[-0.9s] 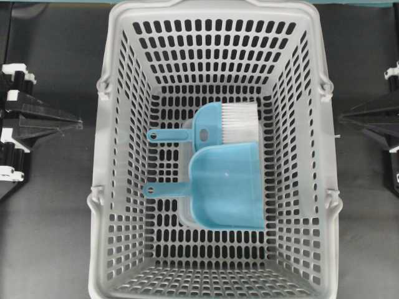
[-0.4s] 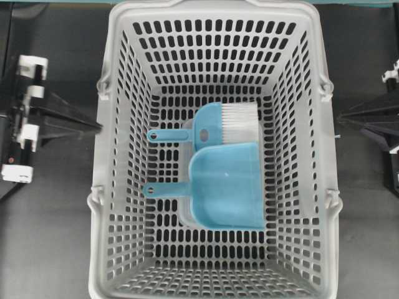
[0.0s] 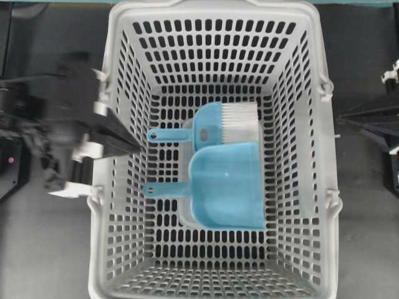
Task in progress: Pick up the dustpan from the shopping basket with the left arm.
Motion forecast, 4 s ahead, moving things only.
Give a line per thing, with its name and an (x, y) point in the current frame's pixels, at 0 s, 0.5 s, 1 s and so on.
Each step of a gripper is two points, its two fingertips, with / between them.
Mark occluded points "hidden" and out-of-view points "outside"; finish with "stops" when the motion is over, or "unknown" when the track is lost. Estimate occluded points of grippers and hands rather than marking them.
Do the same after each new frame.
blue dustpan: (217, 186) (217, 186) (217, 186) (217, 188) (224, 185) (226, 166) (227, 161) stops
robot's left gripper: (149, 149)/(149, 154) (182, 154)/(179, 192) (183, 165)/(180, 210) (176, 180)/(175, 197) (185, 176)/(184, 194) (179, 158)/(178, 179) (179, 155)/(178, 176) stops
robot's right gripper: (354, 126)/(353, 117) (354, 129)/(353, 120) (353, 132)/(352, 123) (352, 133)/(351, 125) (352, 137)/(351, 129) stops

